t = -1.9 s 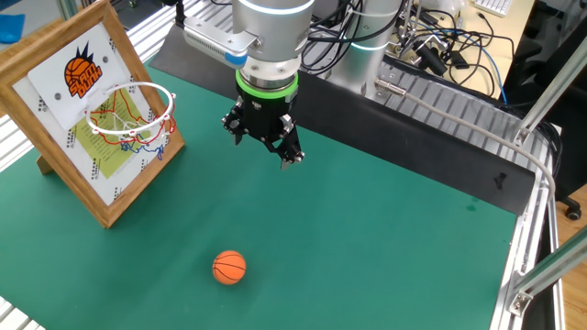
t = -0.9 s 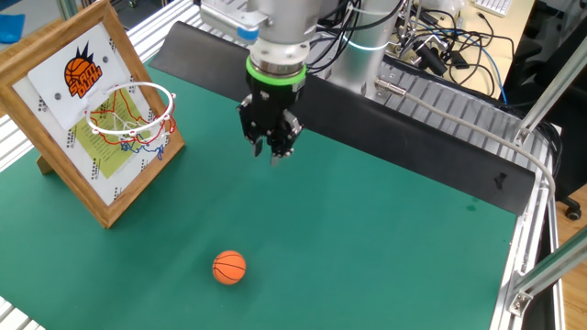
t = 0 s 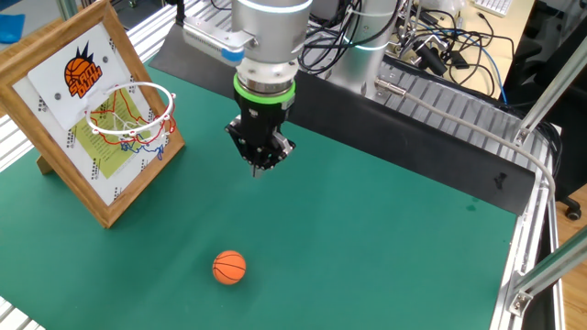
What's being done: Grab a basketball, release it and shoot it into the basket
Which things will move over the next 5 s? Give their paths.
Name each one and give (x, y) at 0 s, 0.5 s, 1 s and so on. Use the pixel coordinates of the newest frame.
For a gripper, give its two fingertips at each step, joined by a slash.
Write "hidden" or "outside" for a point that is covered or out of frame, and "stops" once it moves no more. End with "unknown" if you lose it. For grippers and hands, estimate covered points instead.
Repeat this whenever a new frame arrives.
gripper: (258, 175)/(258, 175) (257, 187)/(257, 187) (251, 198)/(251, 198) (249, 210)/(249, 210) (250, 213)/(250, 213) (250, 216)/(250, 216) (251, 214)/(251, 214) (252, 211)/(252, 211) (251, 213)/(251, 213) (251, 216)/(250, 215) (251, 242)/(234, 230)

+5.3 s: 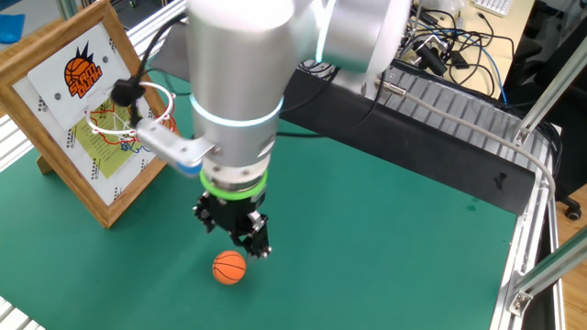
small orange basketball: (229, 268) (229, 268) (229, 268) (229, 268) (229, 268) (229, 268) (229, 268) (228, 268) (227, 270) (225, 265) (223, 252)
gripper: (245, 256)/(217, 237) (252, 265)/(208, 236) (250, 273)/(206, 244) (249, 277)/(206, 249) (249, 280)/(206, 253) (249, 284)/(207, 257) (245, 284)/(212, 263) (243, 283)/(214, 264) (239, 282)/(217, 268) (238, 279)/(216, 264) (236, 266)/(213, 252)

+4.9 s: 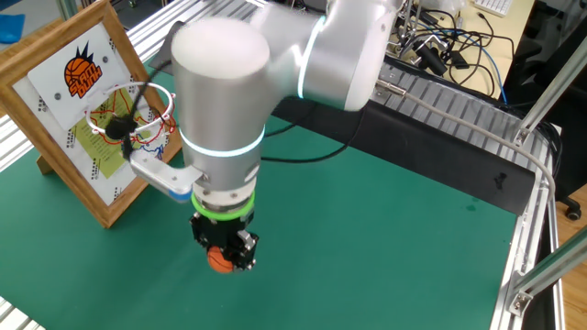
small orange basketball: (224, 257) (219, 235) (210, 218) (199, 198) (192, 186) (191, 186) (191, 186) (191, 182) (191, 171) (176, 161) (152, 134)
gripper: (236, 270)/(213, 255) (233, 248)/(209, 234) (223, 227)/(198, 214) (212, 206)/(186, 193) (207, 198)/(180, 185) (207, 198)/(179, 186) (205, 200)/(179, 186) (205, 200)/(182, 184) (205, 188)/(181, 171) (191, 174)/(165, 158) (171, 149)/(144, 134)

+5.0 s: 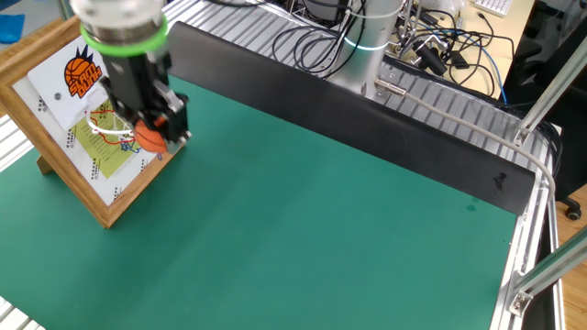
small orange basketball: (152, 134) (145, 119) (130, 108) (127, 103) (124, 97) (123, 93) (141, 105) (211, 165) (380, 180) (536, 231) hidden
gripper: (167, 143)/(139, 129) (159, 130)/(131, 116) (146, 121)/(118, 108) (138, 113)/(108, 102) (136, 106)/(106, 95) (143, 106)/(114, 95) (144, 106)/(112, 95) (146, 106)/(113, 94) (143, 107)/(114, 97) (120, 120)/(119, 120) (103, 150)/(103, 150)

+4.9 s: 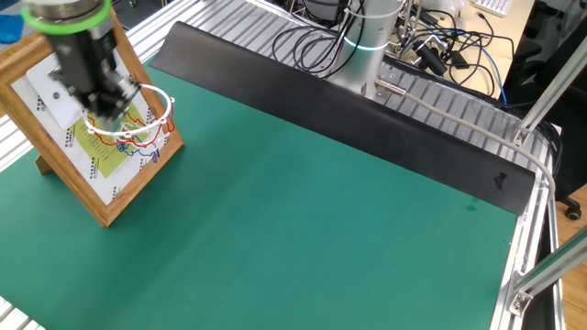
gripper: (108, 135)/(108, 135) (103, 152)/(103, 152) (111, 153)/(111, 153) stops

